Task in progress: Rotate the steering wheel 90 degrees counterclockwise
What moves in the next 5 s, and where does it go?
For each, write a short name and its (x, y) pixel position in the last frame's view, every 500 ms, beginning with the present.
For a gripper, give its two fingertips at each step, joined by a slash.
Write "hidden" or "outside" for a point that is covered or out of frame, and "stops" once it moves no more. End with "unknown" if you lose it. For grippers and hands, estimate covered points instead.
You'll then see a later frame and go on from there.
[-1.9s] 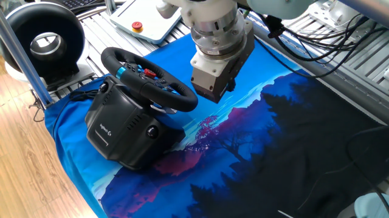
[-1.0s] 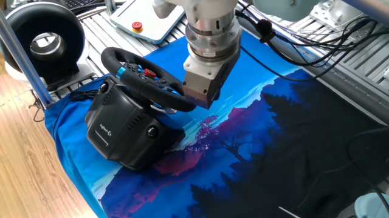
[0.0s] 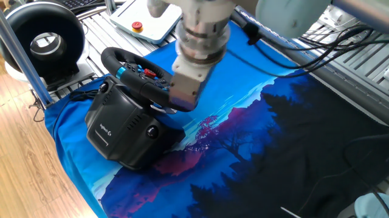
robot gripper: (191, 97)/(194, 91) (178, 108)/(185, 93) (171, 109)/(181, 90) (167, 109)/(177, 89) (164, 109)/(174, 88) (162, 108)/(172, 87) (160, 105)/(170, 85) (155, 108)/(166, 88) (151, 109)/(163, 90) stops

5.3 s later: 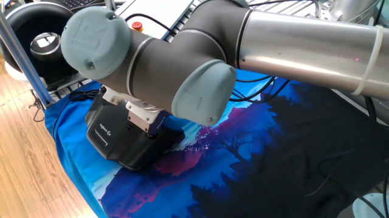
robot gripper: (151, 106)/(162, 89) (154, 101)/(161, 90) (155, 100)/(162, 89) (154, 100)/(161, 90) (153, 102)/(159, 91) (152, 104)/(161, 87) (150, 105)/(160, 86) (148, 105)/(158, 86) (146, 105)/(156, 85) (144, 104)/(154, 84) (143, 103)/(153, 83)

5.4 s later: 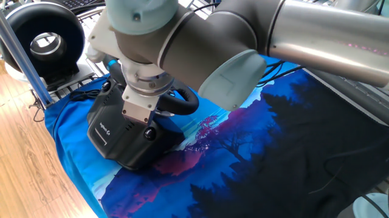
robot gripper: (142, 102)/(151, 82) (140, 100)/(150, 80) (139, 98)/(149, 78) (139, 98)/(148, 78) (142, 98)/(151, 78) (137, 98)/(147, 78) (133, 93)/(143, 74) (126, 88)/(136, 68) (122, 84)/(132, 65) (123, 83)/(134, 64) (125, 83)/(134, 66)

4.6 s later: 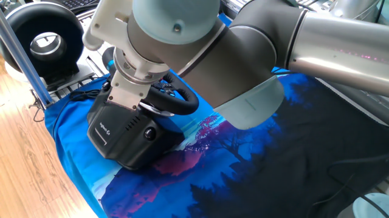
robot gripper: (123, 83)/(134, 64) (125, 83)/(134, 66) (127, 83)/(134, 69) (130, 84)/(136, 73) (140, 93)/(146, 82) (154, 103)/(160, 92) (171, 116)/(179, 102) (185, 134)/(194, 119) (193, 156)/(201, 146) (195, 168)/(200, 162) (195, 172)/(199, 167)

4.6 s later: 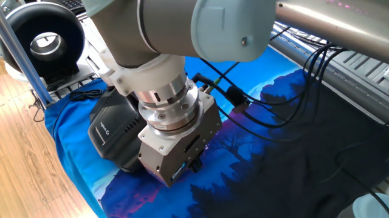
robot gripper: (195, 171)/(199, 166) (195, 172)/(199, 167) (193, 169)/(198, 164) (191, 164)/(195, 158) (189, 160)/(194, 154) (187, 157)/(194, 148) (181, 150)/(191, 135) (159, 123)/(171, 104) (139, 99)/(151, 80) (132, 90)/(144, 72) (132, 86)/(141, 71)

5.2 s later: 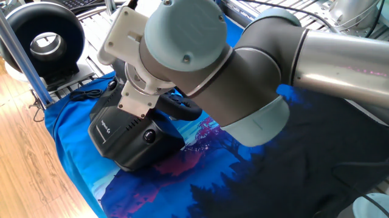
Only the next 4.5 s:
robot gripper: (133, 84)/(140, 72) (134, 85)/(141, 74) (143, 93)/(149, 83) (153, 104)/(160, 93) (160, 113)/(168, 101) (164, 118)/(172, 102) (167, 126)/(177, 107) (198, 125)/(209, 103) (207, 99)/(215, 89) (198, 82)/(202, 78)

